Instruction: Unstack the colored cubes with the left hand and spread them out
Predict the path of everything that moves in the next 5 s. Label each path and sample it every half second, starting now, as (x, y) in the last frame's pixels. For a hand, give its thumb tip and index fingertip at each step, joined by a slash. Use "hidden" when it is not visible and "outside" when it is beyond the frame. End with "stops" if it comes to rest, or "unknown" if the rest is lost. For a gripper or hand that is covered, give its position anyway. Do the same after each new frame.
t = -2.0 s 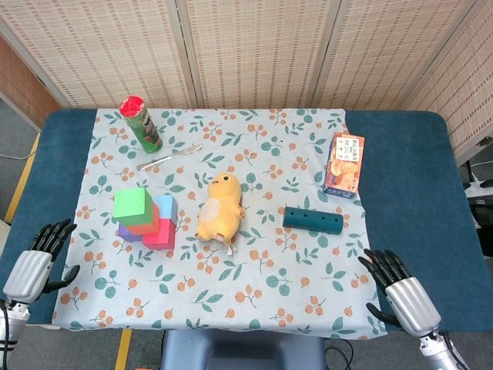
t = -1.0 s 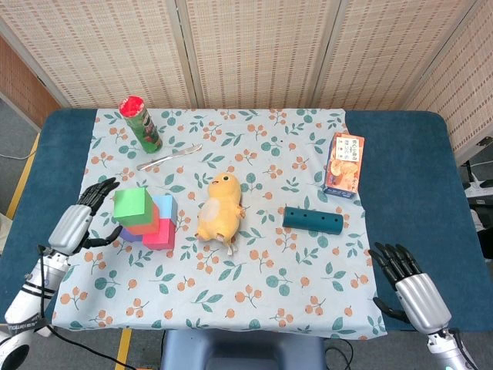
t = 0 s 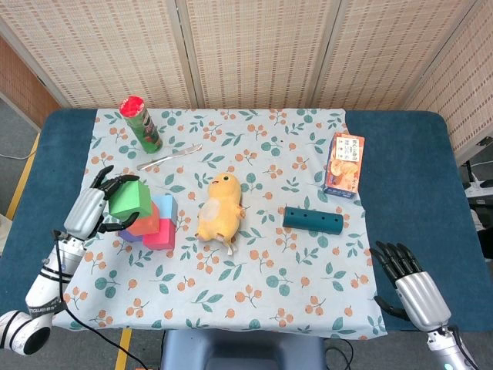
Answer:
green cube: (129, 200) (127, 254) (124, 282) stops
orange cube: (142, 217) (142, 217) (142, 217) (142, 217) (142, 217) (142, 217) (145, 219) (171, 263) (201, 282) (210, 277) (212, 276)
left robot hand: (138, 214)/(139, 178) (133, 271)/(140, 235) (129, 298)/(141, 267) (123, 294)/(129, 254) (127, 243)/(128, 200) (139, 235)/(145, 195) (147, 232)/(152, 198) (170, 278)/(184, 245) (199, 296)/(216, 265) (200, 294)/(219, 258) (142, 249)/(150, 209)
right robot hand: (375, 297)/(371, 250) (373, 300)/(366, 253) (371, 304)/(365, 256) (370, 304)/(364, 256) (369, 304)/(362, 257) (370, 303)/(364, 255) (370, 303)/(365, 255) (369, 305)/(363, 256) (368, 306)/(361, 257) (367, 302)/(362, 254) (367, 305)/(359, 258)

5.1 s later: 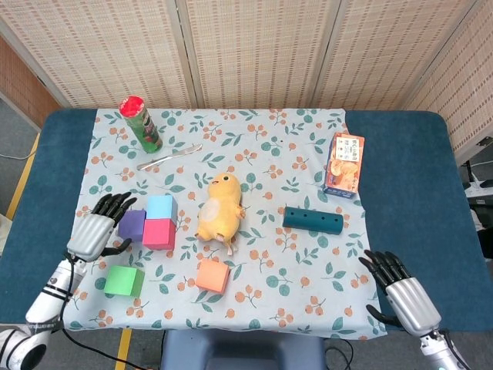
purple cube: (132, 225) (132, 225) (132, 224) (129, 220) (107, 234) stops
pink cube: (159, 234) (159, 234) (159, 234) (161, 234) (161, 234) (161, 234) (161, 234) (163, 234) (177, 236) (196, 245) (202, 251)
yellow plush toy: (220, 210) (220, 210) (220, 210) (220, 210) (220, 210) (220, 210) (220, 210) (220, 210) (222, 210) (235, 211) (247, 211)
left robot hand: (130, 240)/(136, 199) (125, 237)/(133, 199) (133, 237)/(142, 200) (128, 232)/(132, 202) (106, 246)/(111, 216) (111, 249)/(117, 210) (126, 241)/(130, 201) (144, 236)/(153, 198) (163, 240)/(175, 204) (185, 253)/(201, 219) (166, 264)/(179, 225)

